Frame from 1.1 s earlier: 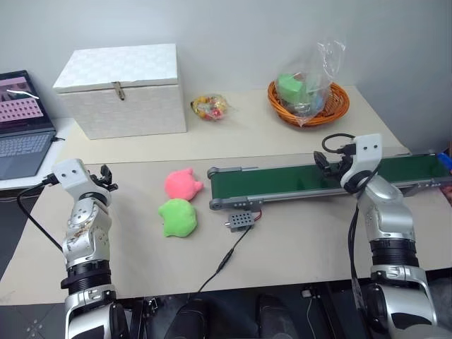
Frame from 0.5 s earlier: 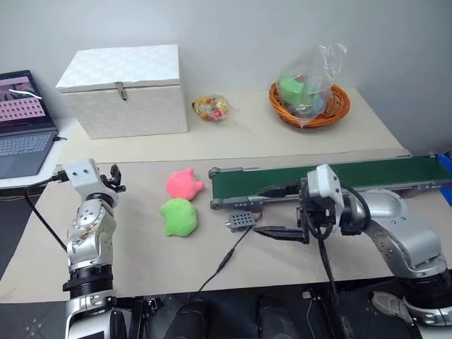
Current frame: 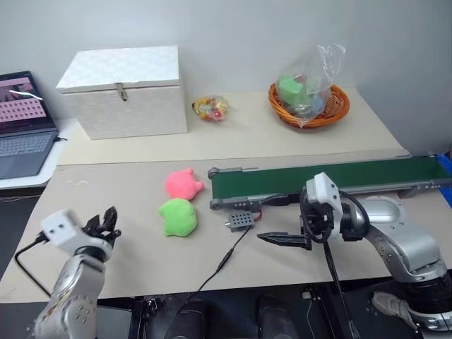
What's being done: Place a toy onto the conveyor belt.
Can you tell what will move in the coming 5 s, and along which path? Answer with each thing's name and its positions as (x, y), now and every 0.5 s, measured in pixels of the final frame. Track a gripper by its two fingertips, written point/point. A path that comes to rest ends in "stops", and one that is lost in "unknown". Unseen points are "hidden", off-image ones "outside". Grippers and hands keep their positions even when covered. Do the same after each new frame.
green plush toy: (179, 218) (179, 218) (179, 218) (179, 218) (180, 217) (186, 215) (197, 206) (200, 205) (200, 206) (200, 206) (190, 199)
pink plush toy: (185, 185) (185, 185) (185, 185) (185, 185) (186, 185) (190, 184) (195, 181) (194, 181) stops
left gripper: (114, 207)/(112, 215) (132, 214)/(131, 222) (162, 213)/(160, 221) (179, 213)/(176, 222) (173, 218)/(171, 227) (178, 227)/(174, 236) (189, 212)/(185, 222) (197, 205)/(192, 216) (200, 203)/(194, 217) (203, 202)/(196, 216) (192, 201)/(188, 208)
right gripper: (256, 235)/(259, 202) (259, 228)/(263, 197) (262, 223)/(268, 192) (264, 220)/(272, 189) (266, 220)/(274, 189) (266, 219)/(274, 187) (266, 219)/(274, 186) stops

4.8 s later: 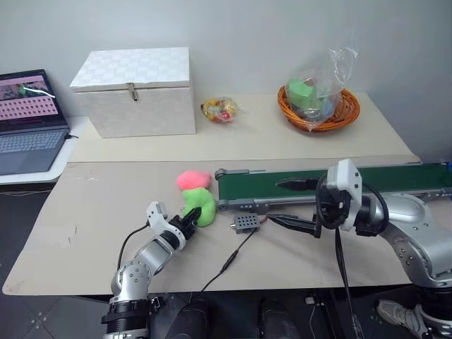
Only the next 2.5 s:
green plush toy: (199, 207) (177, 188) (210, 180) (238, 177) (264, 176) (296, 172)
pink plush toy: (194, 182) (192, 186) (190, 184) (186, 184) stops
left gripper: (201, 208)/(196, 215) (179, 191)/(174, 197) (210, 180)/(205, 190) (234, 171)/(230, 186) (209, 157)/(215, 182) (203, 171)/(217, 194)

